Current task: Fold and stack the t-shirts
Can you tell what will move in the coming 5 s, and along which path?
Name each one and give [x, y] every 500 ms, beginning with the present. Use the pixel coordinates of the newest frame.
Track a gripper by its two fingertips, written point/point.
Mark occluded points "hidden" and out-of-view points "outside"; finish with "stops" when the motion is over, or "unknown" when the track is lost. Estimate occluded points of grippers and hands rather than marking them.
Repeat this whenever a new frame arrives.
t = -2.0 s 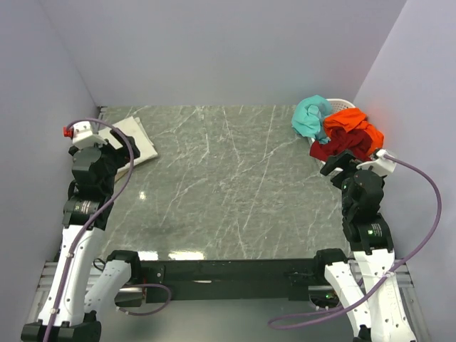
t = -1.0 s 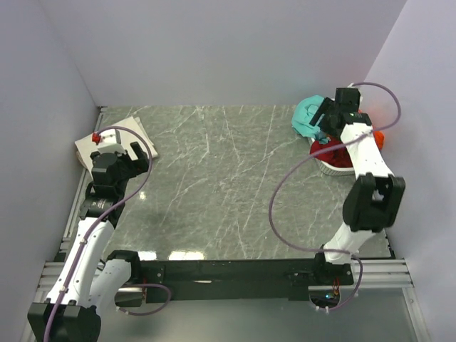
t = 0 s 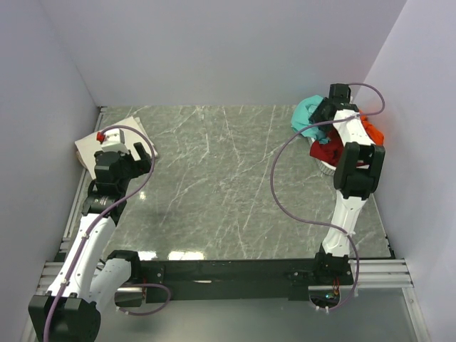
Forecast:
teal t-shirt: [311, 118] [311, 118] [306, 108] [280, 96] [265, 118] [253, 148] [242, 178] [239, 185] [239, 185] [239, 185] [239, 181]
robot's left gripper: [123, 160]/[148, 155] [123, 160]/[148, 155] [124, 160]/[149, 155] [124, 160]/[149, 155] [126, 160]/[149, 155] [165, 182]/[186, 179] [169, 207]/[182, 203] [180, 215]/[188, 212] [185, 215]/[189, 213] [187, 207]/[187, 207] [175, 187]/[175, 187]
robot's right gripper: [311, 122]/[318, 128] [317, 120]/[317, 120] [339, 68]/[339, 68] [302, 60]/[302, 60] [266, 117]/[279, 125] [267, 181]/[285, 188] [265, 192]/[281, 199] [263, 192]/[279, 199] [262, 193]/[278, 200] [262, 195]/[276, 200] [260, 202]/[267, 204]

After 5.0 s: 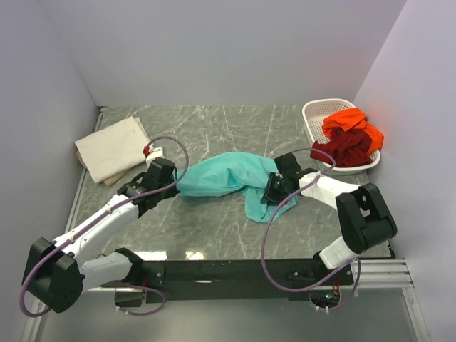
teal t-shirt: [239, 181] [233, 183] [227, 186] [224, 187] [224, 187] [223, 188] [223, 189] [222, 191] stops
robot's left gripper: [174, 187]/[174, 187] [132, 148]/[132, 148] [132, 155]/[132, 155] [140, 166]/[140, 166] [141, 165]/[141, 165] [141, 165]/[141, 165] [141, 165]/[141, 165] [145, 167]/[145, 167] stops
robot's right gripper: [261, 202]/[265, 203] [275, 164]/[275, 164] [291, 150]/[304, 154] [257, 207]/[270, 208] [250, 207]/[262, 209] [258, 200]/[258, 200] [269, 199]/[269, 199] [267, 180]/[278, 182] [267, 223]/[279, 225] [263, 226]/[273, 227] [264, 226]/[264, 226]

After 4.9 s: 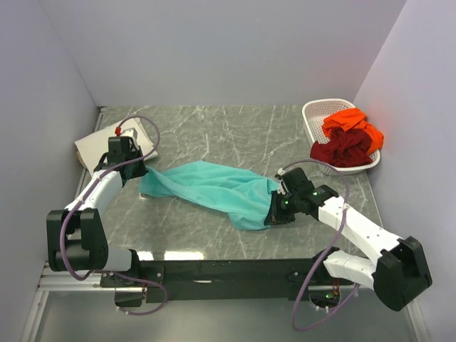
teal t-shirt: [221, 192] [221, 197] [221, 195] [219, 194] [219, 194] [219, 194] [219, 194] [219, 194] [219, 194] [225, 183] [225, 142]
robot's left gripper: [146, 170]/[146, 170] [144, 170]/[144, 170] [143, 170]/[143, 170] [143, 169]/[143, 169] [144, 169]/[144, 169] [144, 169]/[144, 169] [144, 169]/[144, 169] [144, 169]/[144, 169] [145, 169]/[145, 169] [155, 136]/[155, 136] [139, 79]/[139, 79]
robot's right gripper: [265, 224]/[265, 224] [259, 240]/[259, 240] [256, 217]/[256, 217] [251, 198]/[262, 201] [262, 215]/[270, 216] [259, 218]/[267, 218] [257, 222]/[263, 222] [259, 225]/[261, 225] [262, 220]/[262, 220] [263, 163]/[263, 163] [285, 87]/[285, 87]

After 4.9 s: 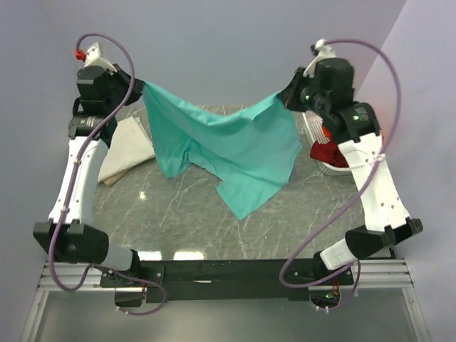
teal t-shirt: [227, 144] [217, 128] [228, 170] [231, 148] [246, 147] [266, 158] [246, 183] [233, 194] [233, 194] [233, 192] [233, 184]
robot's left gripper: [143, 82]/[143, 82] [85, 75]/[85, 75] [122, 85]/[122, 85] [146, 109]/[146, 109] [137, 107]/[137, 107] [137, 95]/[137, 95] [156, 122]/[160, 118] [167, 131]/[179, 123] [170, 176]/[184, 167] [166, 182]/[181, 174] [169, 166]/[184, 159]
robot's right gripper: [280, 94]/[280, 94] [347, 74]/[347, 74] [335, 59]/[335, 59] [294, 84]/[294, 84] [345, 72]/[345, 72] [420, 63]/[420, 63] [299, 75]/[299, 75] [269, 119]/[284, 120] [260, 151]/[273, 154] [258, 164]/[269, 168] [258, 168]/[269, 172]

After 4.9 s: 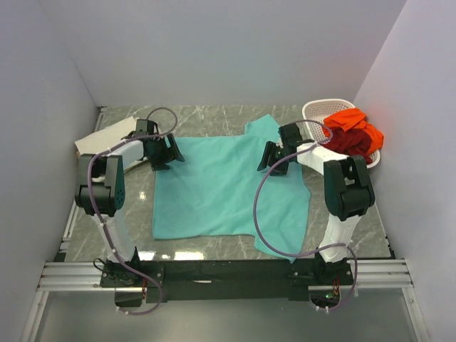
teal t-shirt: [234, 185] [232, 178] [232, 172] [232, 171] [232, 170] [233, 167] [234, 164] stops
robot's left gripper: [168, 168]/[184, 161] [172, 153]/[187, 146] [175, 145]/[190, 139] [174, 148]/[192, 143] [172, 167]/[190, 162] [177, 158]/[194, 152] [178, 154]/[195, 148] [150, 162]/[167, 155] [138, 184]/[148, 177] [144, 187]/[153, 181] [151, 192]/[159, 187]
robot's right gripper: [258, 169]/[269, 174] [260, 160]/[271, 165] [263, 150]/[274, 155] [265, 157]/[276, 162] [264, 175]/[275, 179] [265, 170]/[275, 175] [268, 165]/[278, 170] [268, 156]/[278, 161] [262, 166]/[273, 171] [261, 171]/[272, 175] [263, 175]/[274, 179]

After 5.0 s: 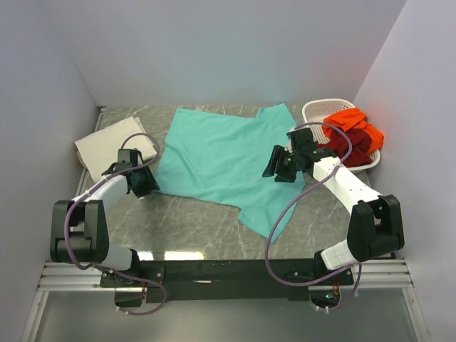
robot's left gripper: [151, 192]/[159, 188] [152, 193]/[156, 191] [154, 193]/[154, 193] [153, 193]/[153, 193] [152, 193]/[152, 193] [152, 192]/[152, 192] [151, 193]/[151, 193] [150, 192]/[150, 192] [153, 188]/[153, 188] [161, 173]/[161, 173] [162, 161]/[162, 161]
robot's right gripper: [263, 175]/[274, 179] [264, 177]/[275, 181] [268, 178]/[279, 182] [266, 221]/[279, 224] [268, 242]/[279, 244] [269, 242]/[276, 244] [274, 245]/[274, 245] [283, 252]/[283, 252] [278, 236]/[278, 236] [286, 200]/[286, 200] [291, 171]/[291, 171]

